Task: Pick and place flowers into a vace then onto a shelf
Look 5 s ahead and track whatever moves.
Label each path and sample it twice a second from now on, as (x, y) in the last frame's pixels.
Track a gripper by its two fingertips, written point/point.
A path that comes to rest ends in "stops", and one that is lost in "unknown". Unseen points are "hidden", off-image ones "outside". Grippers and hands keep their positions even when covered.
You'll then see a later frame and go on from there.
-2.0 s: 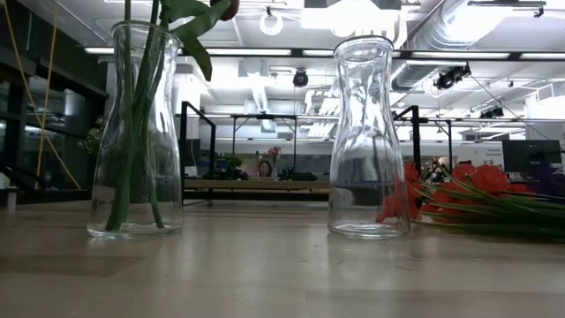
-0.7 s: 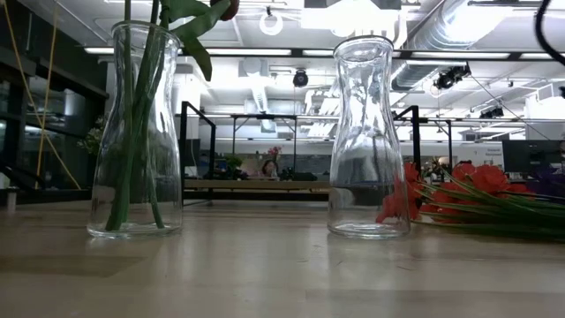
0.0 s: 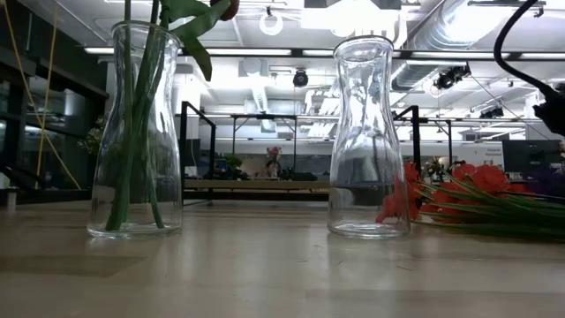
purple flower bunch: (547, 183) (547, 183) (547, 183) (547, 183) (547, 183) (547, 183) (545, 181) (538, 171) (546, 149) (549, 89) (526, 37)

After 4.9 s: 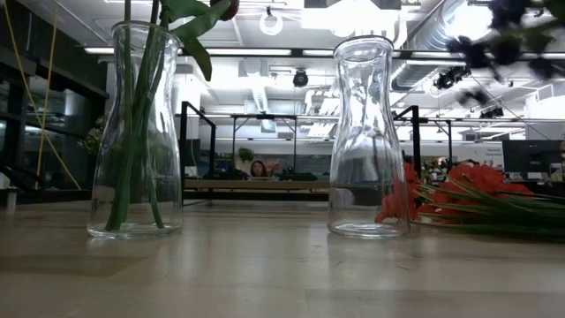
purple flower bunch: (526, 37) hidden hidden hidden (370, 11) (375, 17) (380, 23) (379, 33) (370, 51) (361, 68) (358, 75)
robot's right gripper: outside outside outside outside outside outside outside outside outside outside (516, 13)/(492, 40)

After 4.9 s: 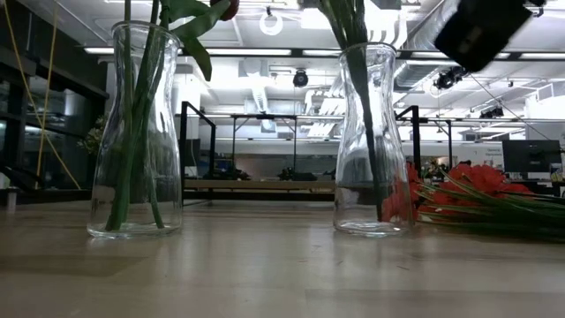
red flower bunch: (505, 196) (505, 196) (505, 196) (505, 196) (505, 196) (507, 198) (510, 202) (515, 182) (520, 161) (503, 117) (438, 41)
robot's right gripper: outside/(472, 18) (561, 76)/(545, 98) outside outside outside outside outside outside outside outside (472, 17)/(472, 17)

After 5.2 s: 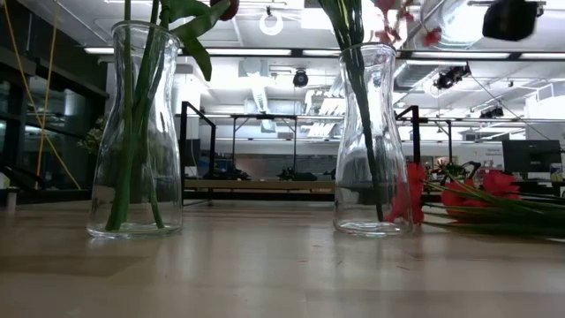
clear glass vase: (373, 143) (373, 143) (373, 143) (373, 143) (374, 144) (376, 145) (376, 145) (378, 144) (382, 143) (398, 140) (417, 137)
purple flower bunch: (358, 75) (358, 75) (358, 75) (358, 75) (358, 75) (359, 75) (360, 75) (364, 75) (370, 75) (391, 75) (412, 75)
red flower bunch: (408, 12) (397, 3) (384, 3) (372, 11) (369, 11) (369, 12) (367, 21) (370, 32) (376, 41) (391, 44) (406, 46)
robot's right gripper: outside outside outside outside outside outside outside (364, 3)/(364, 3) (370, 1)/(370, 1) outside outside

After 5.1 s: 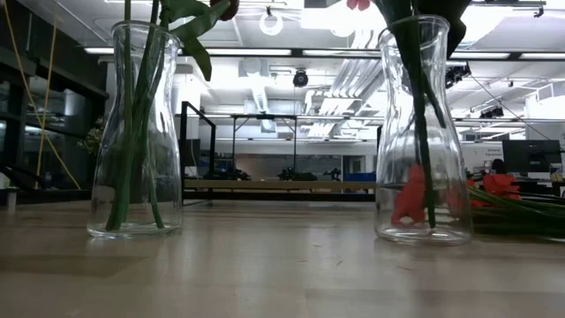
red flower bunch: (410, 46) (412, 63) stops
robot's right gripper: outside outside outside outside/(441, 2) outside outside outside outside outside outside outside

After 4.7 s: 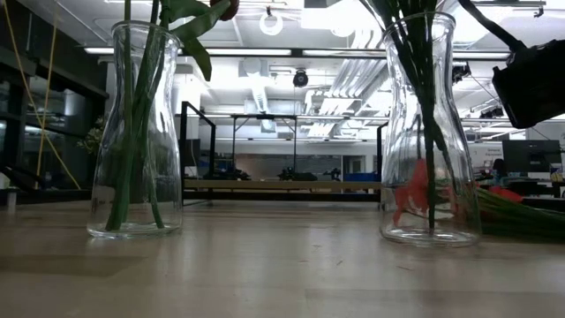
orange-red flower bunch: (491, 210) (498, 203) (502, 198) (497, 198) (499, 187) (503, 168) (457, 85) (420, 19) hidden hidden hidden
robot's right gripper: outside outside outside outside outside outside (513, 106)/(513, 106) (450, 23)/(450, 23) outside outside outside

